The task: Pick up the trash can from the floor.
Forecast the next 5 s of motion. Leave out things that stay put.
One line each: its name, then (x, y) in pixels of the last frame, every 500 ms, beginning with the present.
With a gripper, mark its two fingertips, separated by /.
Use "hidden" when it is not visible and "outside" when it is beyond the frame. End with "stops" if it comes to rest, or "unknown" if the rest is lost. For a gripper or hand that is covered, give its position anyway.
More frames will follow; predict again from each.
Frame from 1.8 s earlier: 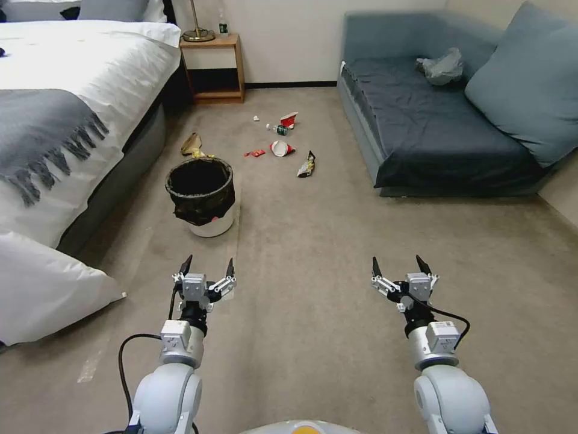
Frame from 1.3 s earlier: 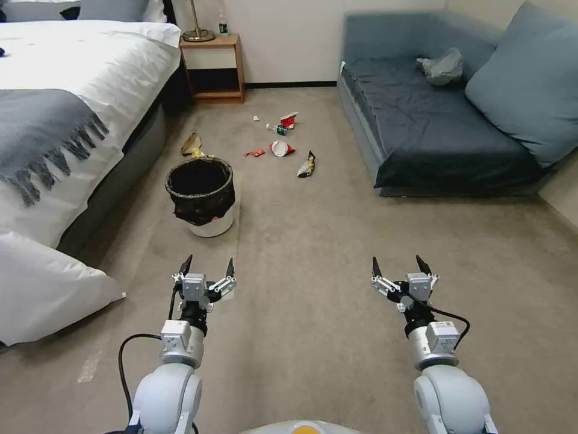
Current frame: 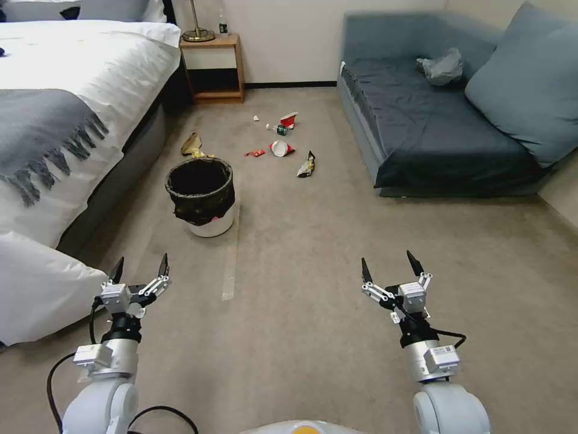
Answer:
white trash can with black liner: (202, 196) (209, 194) (221, 192) (238, 189) (239, 189) (239, 189) (239, 196) (238, 203) (236, 211) (233, 219) (230, 227)
robot's right gripper: (408, 251)/(364, 258) (407, 252)/(363, 259) (406, 251)/(362, 258) (403, 249)/(360, 257) (404, 247)/(360, 256) (397, 249)/(354, 260) (396, 249)/(354, 260) (395, 249)/(353, 261) (393, 250)/(351, 262) stops

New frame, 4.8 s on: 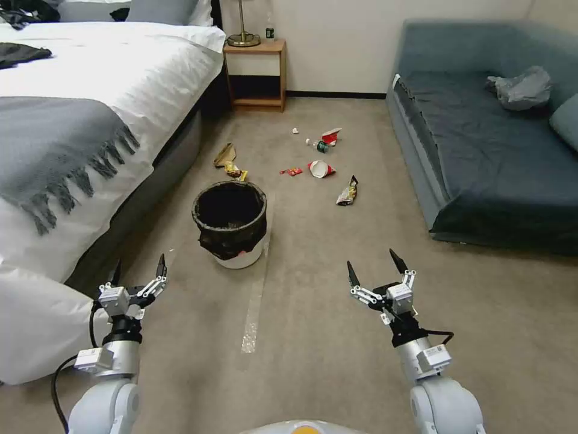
white trash can with black liner: (231, 223) (229, 232) (226, 242) (223, 253) (220, 263) (219, 270) (218, 275) (218, 275) (217, 275) (214, 276) (210, 277)
robot's left gripper: (119, 258)/(162, 252) (119, 259)/(162, 252) (118, 259)/(162, 252) (118, 258)/(162, 252) (115, 258)/(159, 250) (125, 264)/(162, 251) (155, 262)/(183, 246) (154, 273)/(184, 255) (161, 280)/(187, 262) (171, 276)/(184, 267) (173, 275)/(174, 275)
robot's right gripper: (391, 250)/(350, 262) (388, 249)/(347, 261) (386, 250)/(345, 263) (385, 251)/(344, 264) (384, 249)/(344, 263) (384, 247)/(343, 260) (380, 248)/(339, 264) (379, 250)/(339, 267) (375, 252)/(335, 270) stops

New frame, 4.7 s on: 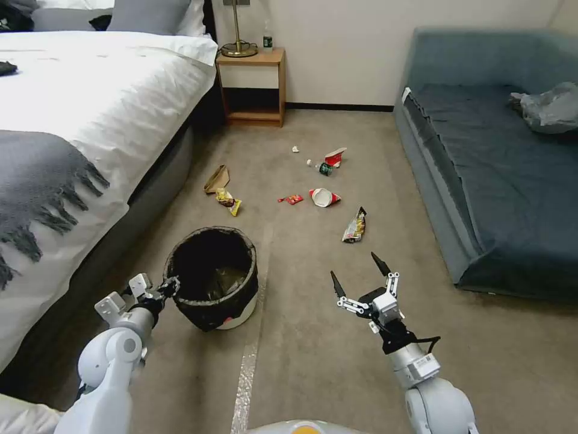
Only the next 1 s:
white trash can with black liner: (212, 277) (209, 277) (201, 267)
robot's left gripper: (172, 276)/(179, 271) (171, 274)/(172, 273) (158, 260)/(160, 259)

